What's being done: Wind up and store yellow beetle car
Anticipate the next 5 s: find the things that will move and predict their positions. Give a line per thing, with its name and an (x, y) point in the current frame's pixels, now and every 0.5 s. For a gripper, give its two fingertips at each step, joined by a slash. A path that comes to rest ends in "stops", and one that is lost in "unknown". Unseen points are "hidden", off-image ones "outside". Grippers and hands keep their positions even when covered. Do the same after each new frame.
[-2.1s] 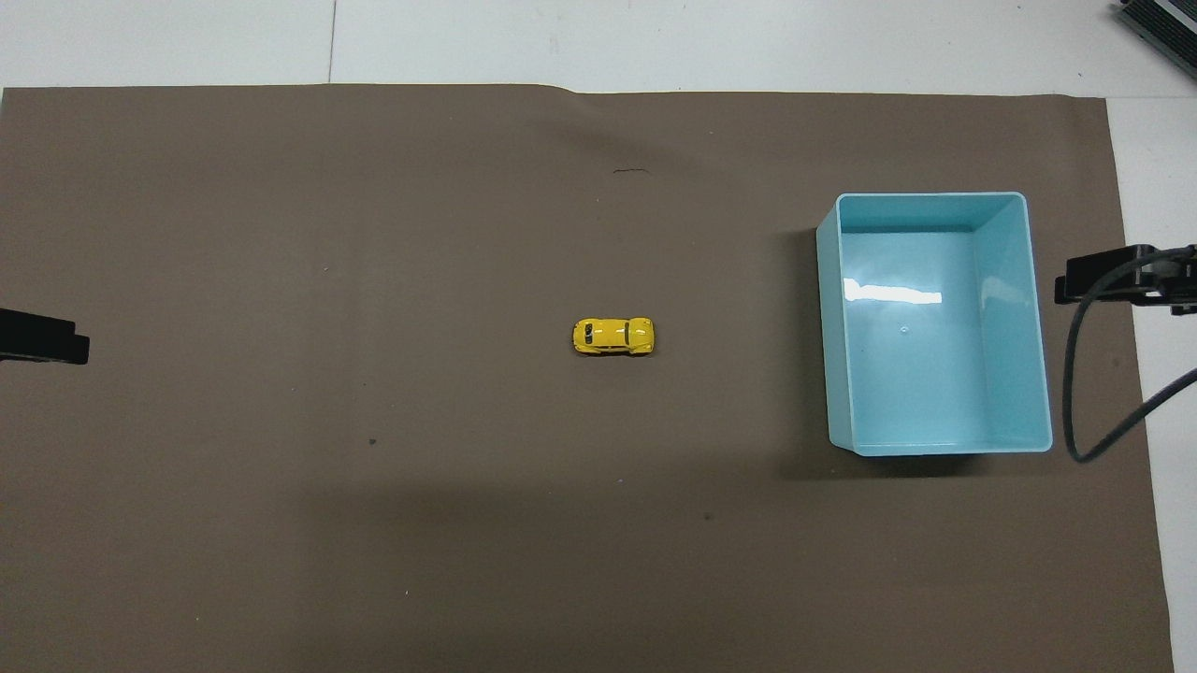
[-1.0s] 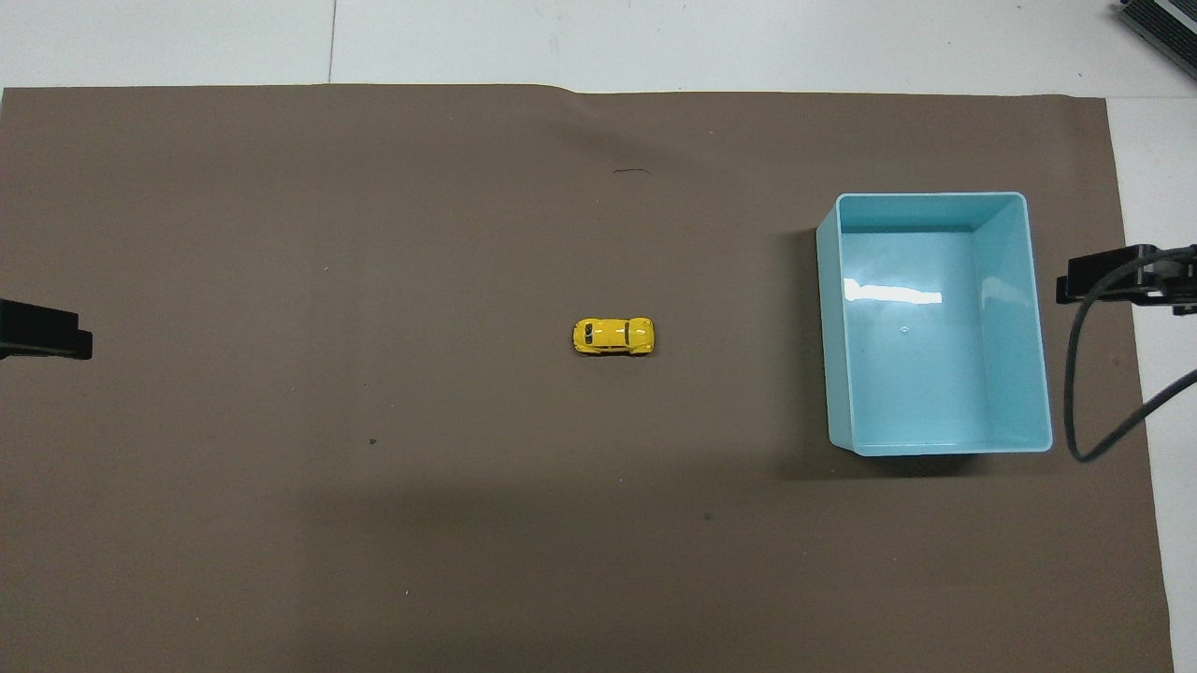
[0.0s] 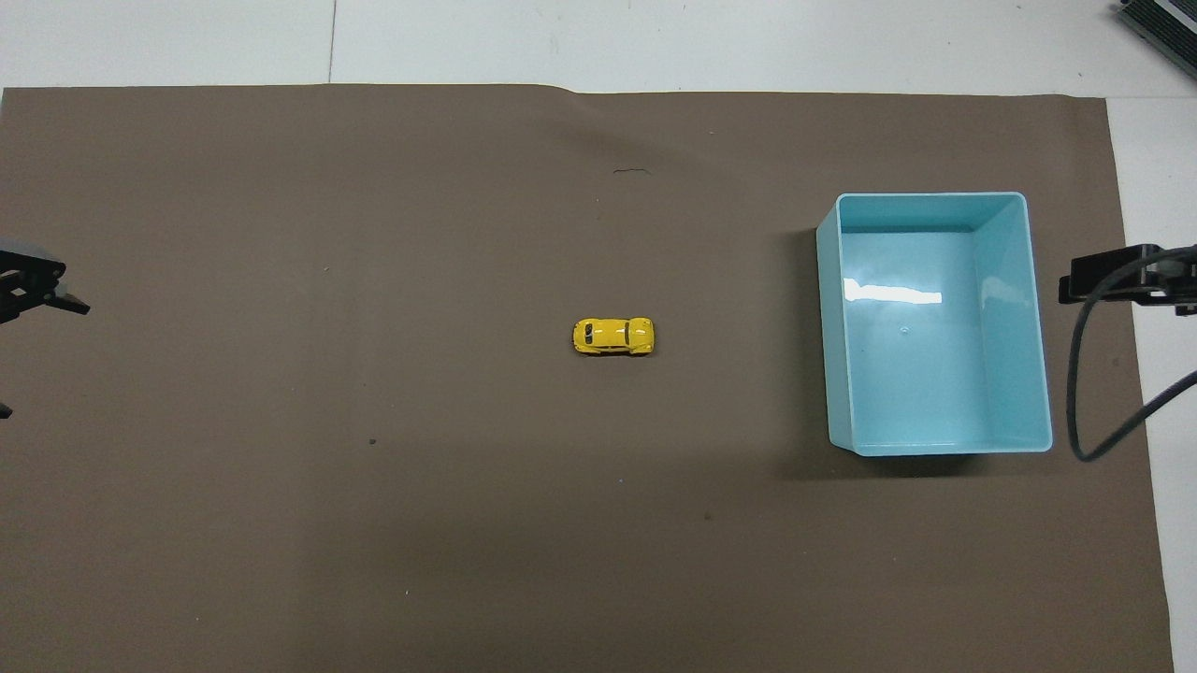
robot's left gripper: (71, 307)/outside (91, 302)/(53, 411) (271, 280)/(252, 378) (416, 267)/(408, 350) (518, 268)/(523, 339) (594, 306)/(598, 372) (599, 298)/(605, 364) (615, 308)/(620, 372) (614, 310)/(618, 373) (615, 327)/(617, 357) (614, 328)/(616, 354)

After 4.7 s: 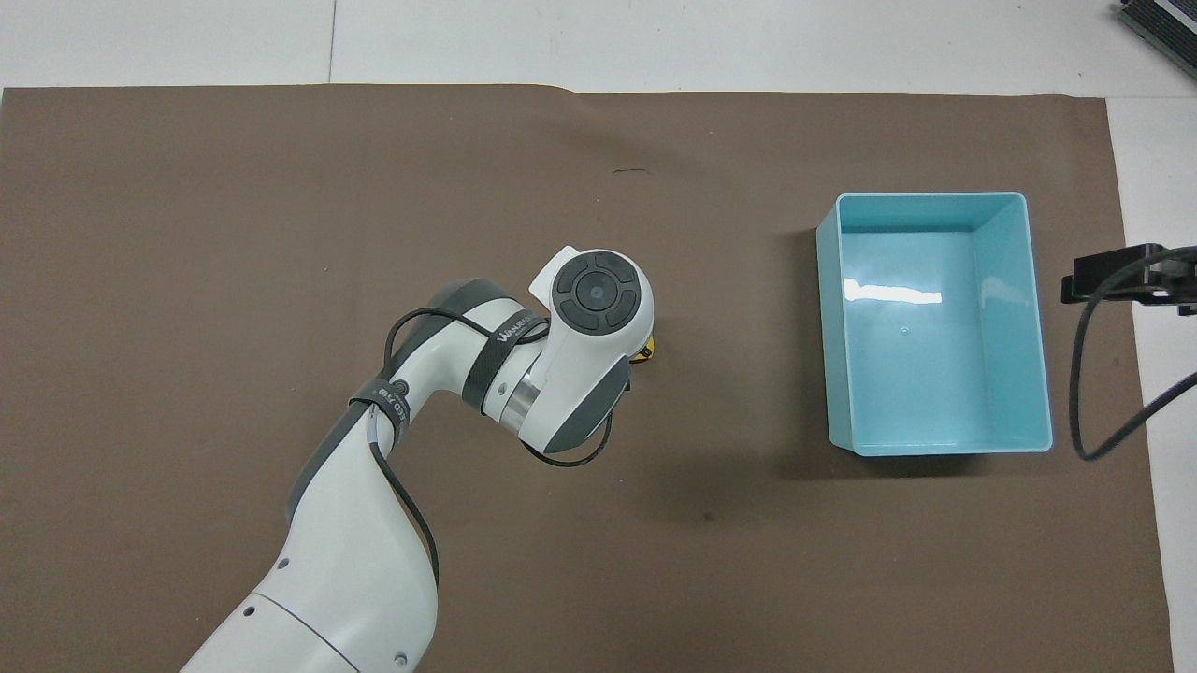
yellow beetle toy car: (613, 342) (606, 342) (587, 340) (550, 337) (519, 334) (557, 336) (690, 342) (778, 344) stops
robot's left gripper: (615, 329)/(616, 354) (613, 328)/(614, 354) (589, 327)/(591, 352) (551, 323)/(552, 349) (516, 320)/(517, 345) (487, 300)/(489, 364) (480, 296)/(481, 365) (460, 270)/(456, 342) (383, 221)/(364, 301) (311, 191)/(297, 276) (221, 172)/(194, 259)
robot's right gripper: (1183, 302)/(1073, 290) (1183, 302)/(1073, 290) (1183, 302)/(1073, 290) (1183, 302)/(1073, 290) (1183, 302)/(1073, 290) (1180, 302)/(1070, 290) (1176, 302)/(1066, 291) (1157, 302)/(1049, 293) (1115, 288)/(1013, 317) (1032, 278)/(967, 359) (922, 271)/(900, 362)

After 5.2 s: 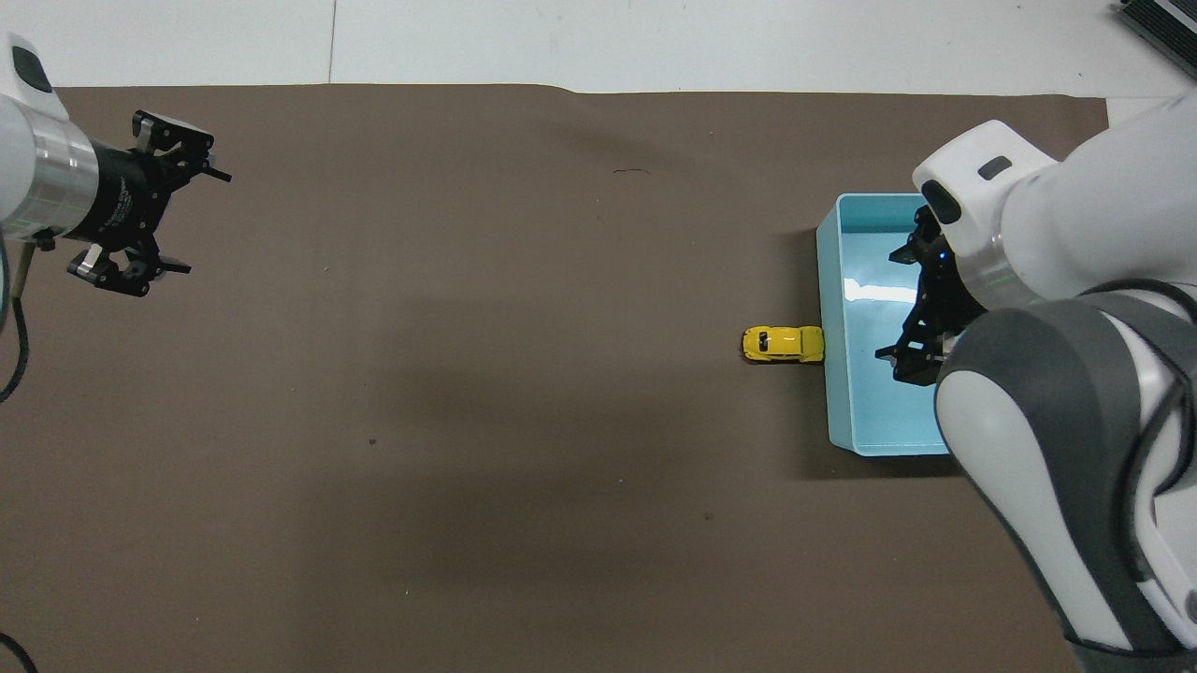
robot's left gripper: (218, 179)/(180, 262) (206, 209)/(138, 273) (200, 278)/(105, 309) (178, 303)/(77, 317) (108, 295)/(4, 312) (113, 297)/(7, 308) (112, 299)/(5, 307) (106, 277)/outside (93, 280)/outside (98, 289)/outside (100, 297)/outside
robot's right gripper: (899, 262)/(887, 350) (855, 254)/(851, 336) (823, 258)/(826, 334) (808, 262)/(810, 333) (788, 266)/(793, 333) (779, 283)/(785, 348) (766, 299)/(773, 362) (768, 306)/(776, 369) (769, 314)/(777, 372) (768, 328)/(772, 360) (758, 323)/(762, 356)

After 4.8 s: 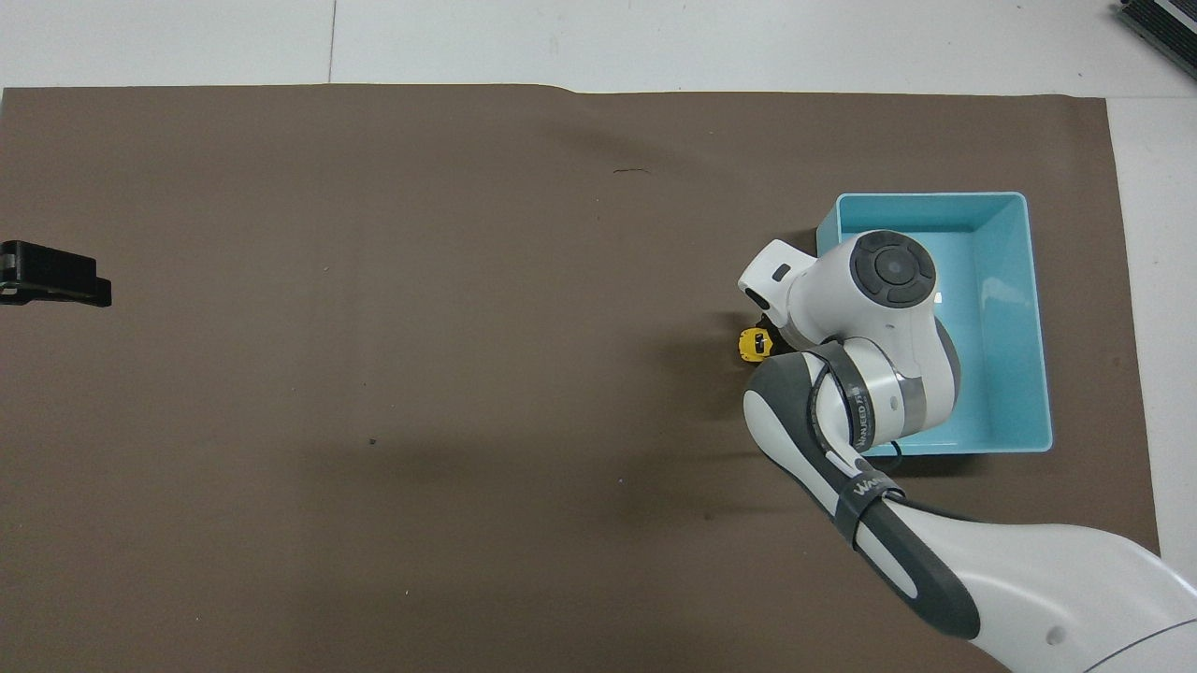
yellow beetle toy car: (780, 344) (765, 331) (792, 316) (819, 301) (876, 292) (921, 305) (928, 322) (914, 334) (906, 339) stops
robot's right gripper: (766, 327)/(769, 359) (748, 314)/(752, 347) (750, 297)/(753, 332) (802, 285)/(804, 322) (856, 276)/(861, 313) (900, 290)/(907, 326) (911, 305)/(917, 341) (895, 321)/(900, 355) (888, 324)/(893, 357) (888, 315)/(896, 365) (890, 302)/(900, 366)

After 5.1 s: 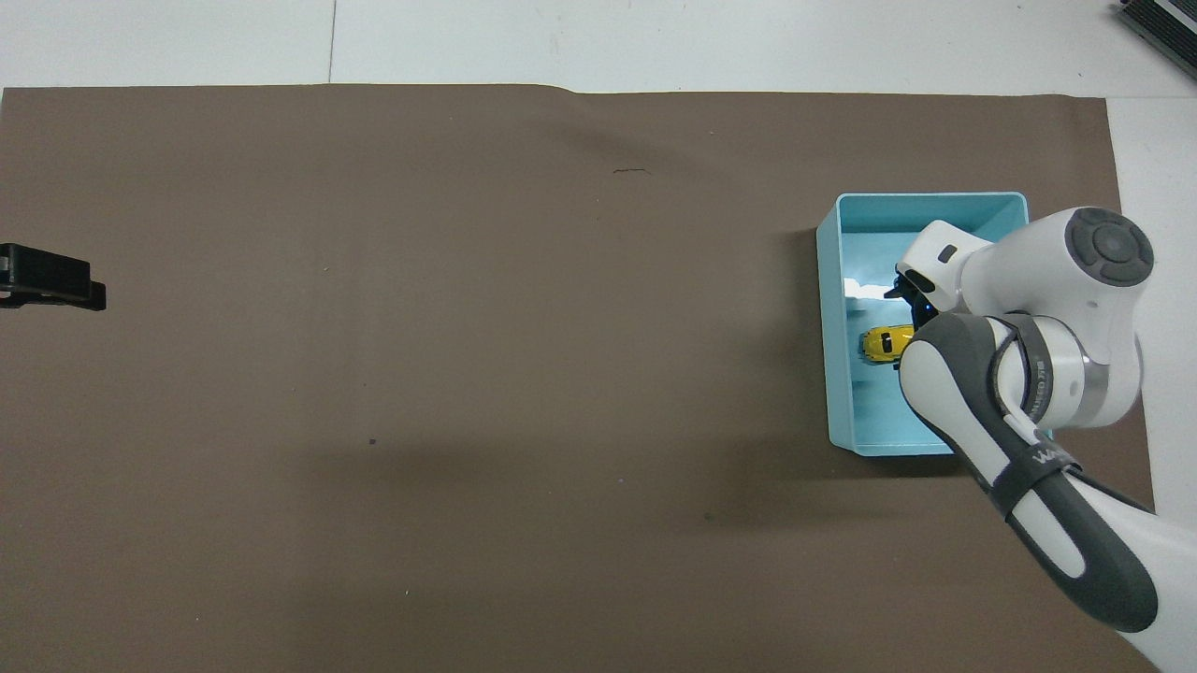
robot's right gripper: (892, 298)/(901, 363) (918, 267)/(924, 338) (955, 228)/(958, 307) (1018, 215)/(1015, 306) (1054, 214)/(1024, 305) (1050, 233)/(990, 305) (1085, 254)/(1000, 298) (1096, 273)/(997, 279) stops

